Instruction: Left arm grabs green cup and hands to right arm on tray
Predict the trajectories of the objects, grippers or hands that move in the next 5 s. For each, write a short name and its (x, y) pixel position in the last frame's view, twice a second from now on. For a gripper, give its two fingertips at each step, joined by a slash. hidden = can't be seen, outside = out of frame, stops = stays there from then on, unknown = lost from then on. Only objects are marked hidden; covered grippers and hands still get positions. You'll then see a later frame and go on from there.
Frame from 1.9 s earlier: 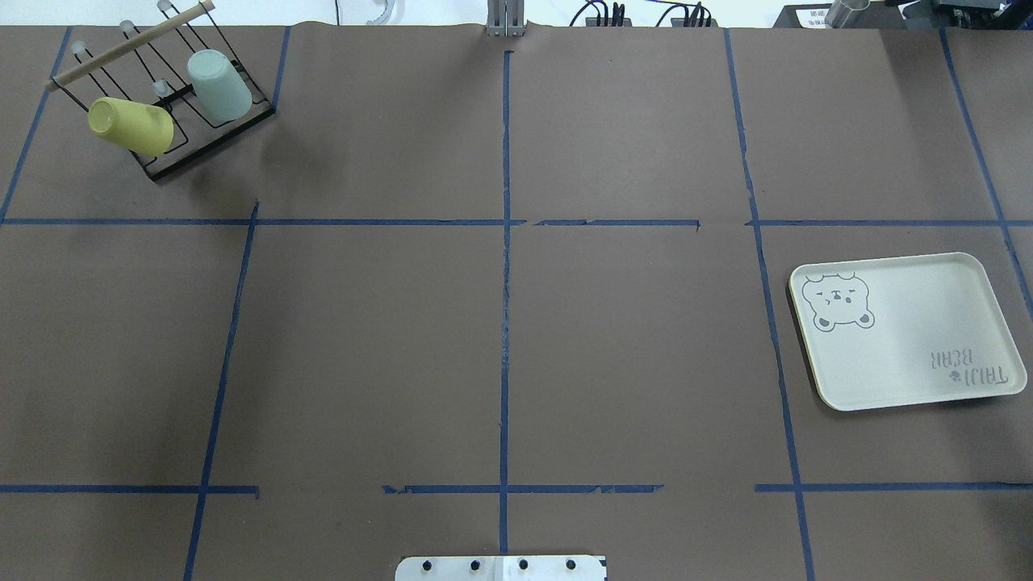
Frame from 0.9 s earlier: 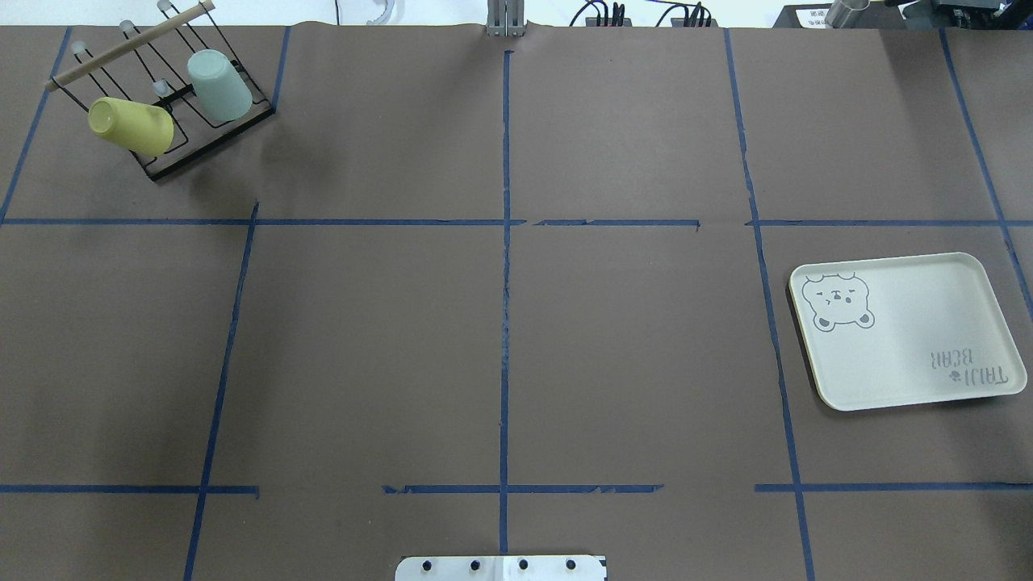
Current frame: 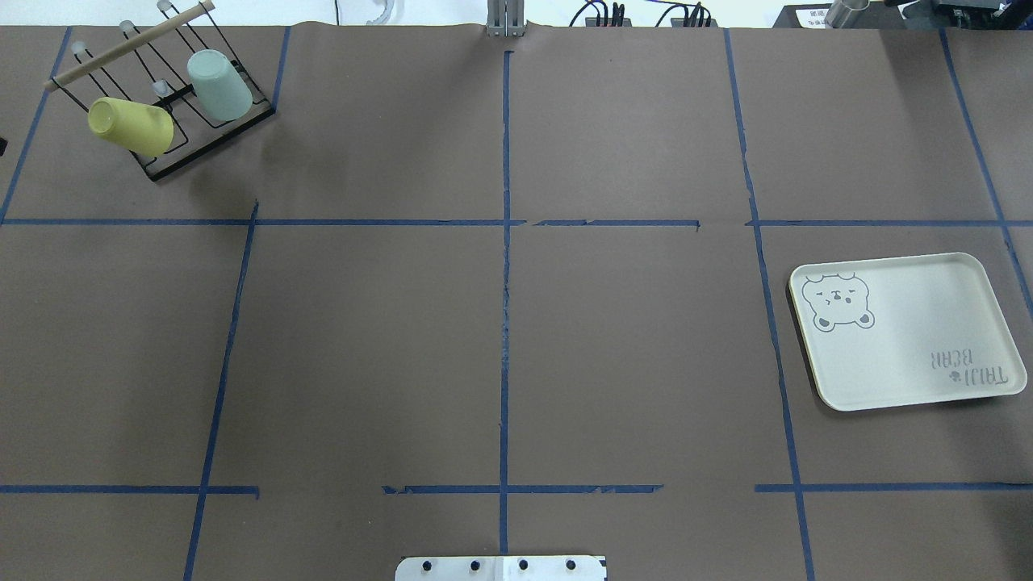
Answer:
pale green cup: (218, 86) (218, 86) (218, 86) (218, 86) (218, 86) (216, 82) (199, 53) (180, 22) (272, 74) (376, 152) (411, 179)
robot's left gripper: outside (69, 53)/(134, 52) (158, 51)/(223, 58) (186, 61)/(248, 71) (185, 61)/(246, 72) (192, 70)/(249, 82) (190, 57)/(233, 68) outside/(199, 8) (231, 56)/(281, 49) (361, 163)/(403, 138) (399, 183)/(427, 147)
robot's right gripper: outside outside outside outside outside outside outside outside outside (910, 272)/(960, 267) (824, 258)/(863, 268)

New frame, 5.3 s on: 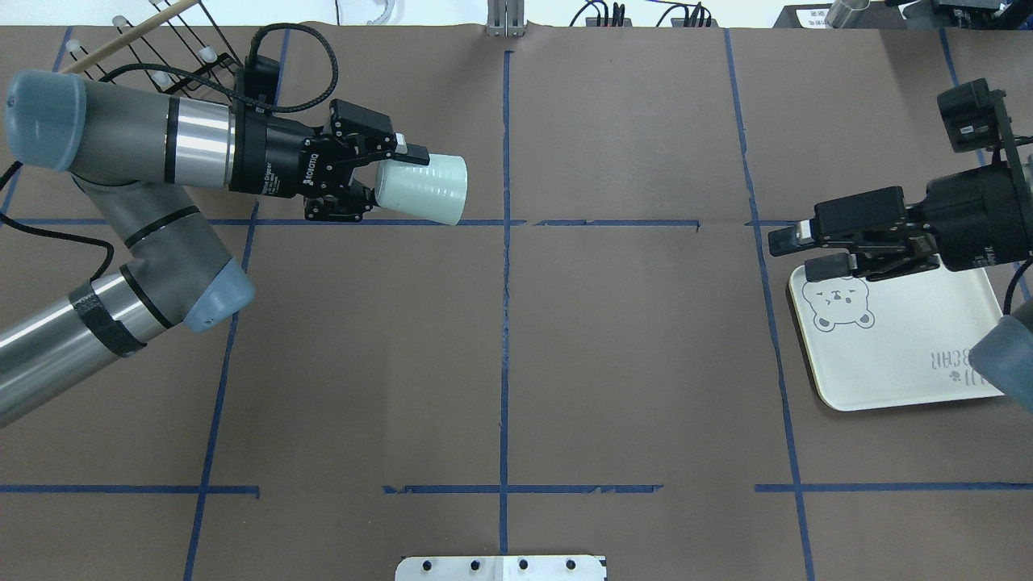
pale green cup: (423, 187) (456, 235) (498, 291) (528, 329) (549, 335) (555, 326) (556, 323) (558, 320) (593, 314) (636, 306) (680, 299)
robot's left gripper: (411, 200)/(430, 161) (468, 255)/(473, 210) (501, 305)/(500, 260) (532, 355)/(534, 308) (553, 350)/(555, 301) (554, 343)/(555, 294) (553, 343)/(554, 294) (553, 342)/(553, 293) (546, 348)/(546, 285) (526, 349)/(526, 289) (487, 279)/(492, 220)
robot's right gripper: (769, 247)/(803, 271) (687, 260)/(705, 301) (655, 292)/(652, 335) (620, 290)/(619, 332) (605, 299)/(608, 337) (600, 310)/(603, 342) (589, 324)/(590, 330) (588, 322)/(590, 328) (593, 324)/(593, 327) (601, 323)/(601, 325) (691, 289)/(692, 291)

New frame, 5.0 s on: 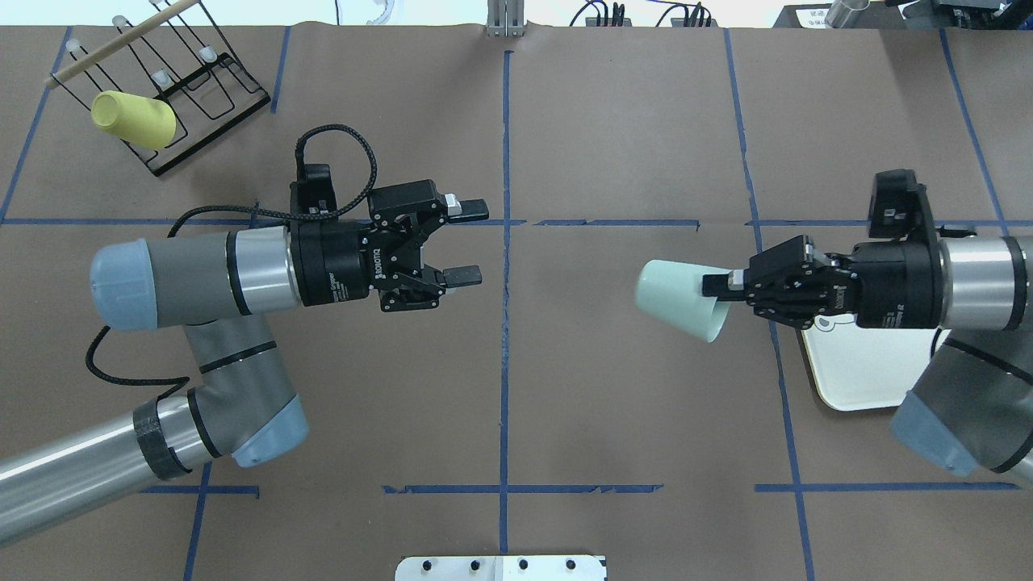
pale green cup: (683, 299) (825, 270) (935, 293) (956, 326) (950, 325) (942, 322) (933, 320) stops
robot's left gripper: (484, 274)/(491, 215) (450, 252)/(477, 209) (433, 251)/(469, 216) (431, 251)/(467, 217) (432, 253)/(468, 218) (433, 252)/(470, 218) (434, 252)/(470, 217) (430, 253)/(466, 219) (363, 248)/(408, 230) (140, 205)/(189, 206) outside
robot's right gripper: (700, 285)/(701, 287) (835, 239)/(837, 241) (940, 289)/(942, 290) (946, 328)/(948, 328) (935, 328)/(937, 328) (928, 319)/(930, 319) (920, 326)/(922, 325) (925, 304)/(972, 296) (1000, 266)/outside outside outside

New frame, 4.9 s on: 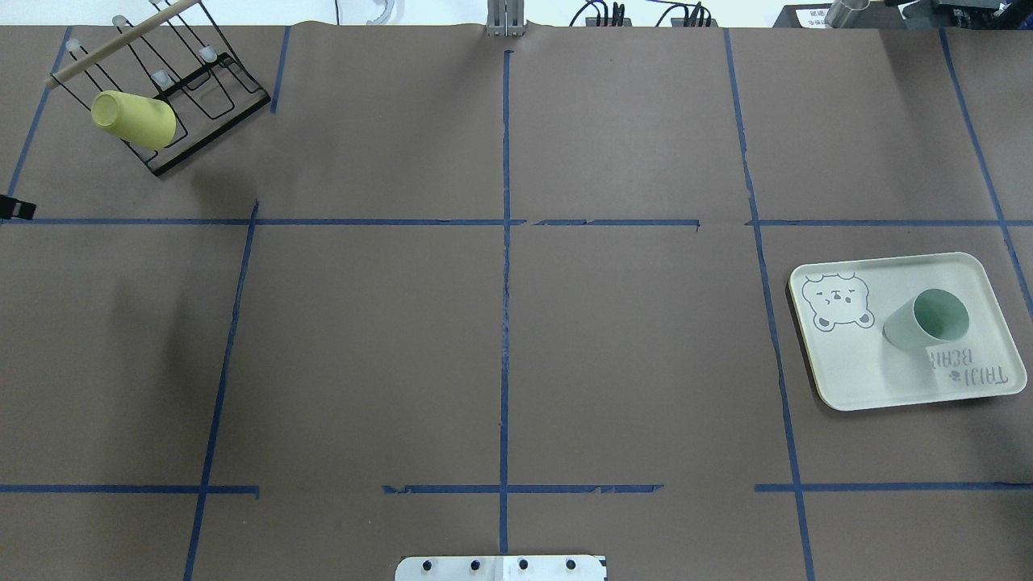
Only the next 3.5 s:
robot's left gripper: outside/(24, 212) outside outside outside outside outside stops

